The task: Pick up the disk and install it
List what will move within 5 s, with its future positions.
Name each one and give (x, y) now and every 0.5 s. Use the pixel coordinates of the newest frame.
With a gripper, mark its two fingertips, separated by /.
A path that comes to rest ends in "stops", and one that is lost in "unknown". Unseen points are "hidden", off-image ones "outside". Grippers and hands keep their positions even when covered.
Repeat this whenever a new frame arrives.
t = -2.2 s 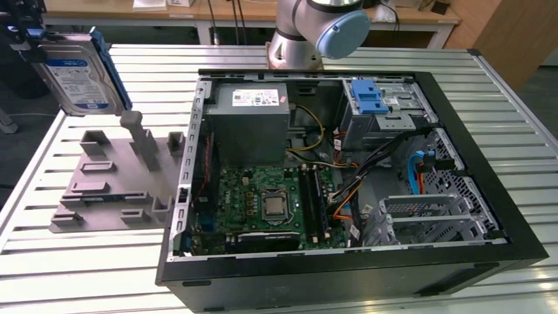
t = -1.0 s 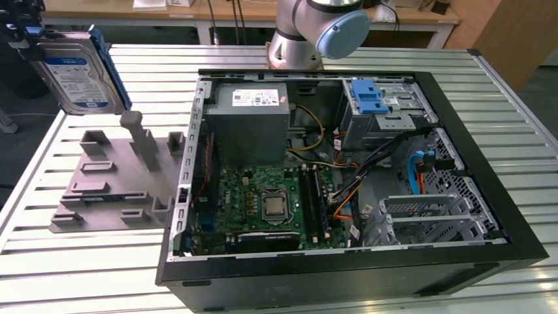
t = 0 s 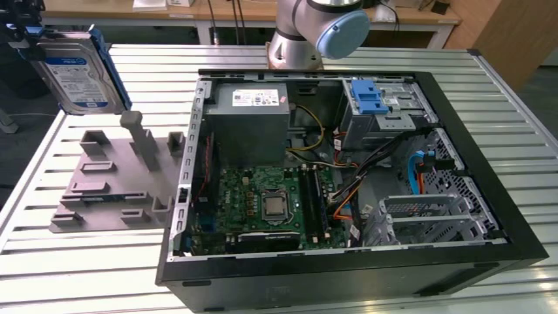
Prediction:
hard disk in blue caddy: (78, 72) (77, 72) (76, 71) (75, 69) (74, 66) (73, 66) (73, 65) (72, 63) (69, 58) (67, 54) (65, 50)
gripper: (47, 50)/(40, 61) (47, 50)/(40, 61) (47, 49)/(39, 60) (45, 46)/(37, 57) (43, 43)/(35, 54) (43, 43)/(35, 54) (43, 43)/(35, 53) (41, 40)/(33, 50) (38, 36)/(30, 46) (35, 31)/(27, 41) (31, 25)/(22, 35)

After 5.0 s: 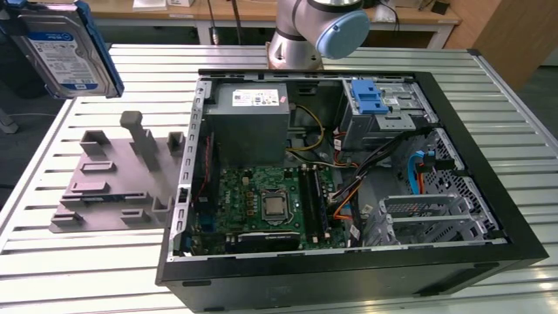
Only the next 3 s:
hard disk in blue caddy: (65, 50) (61, 43) (58, 38) (55, 34) (52, 28) (48, 23) (45, 18)
gripper: (31, 25)/(22, 35) (27, 19)/(18, 29) (24, 13)/(14, 23) (21, 8)/(11, 18) (16, 1)/(6, 11) outside/(1, 4) outside

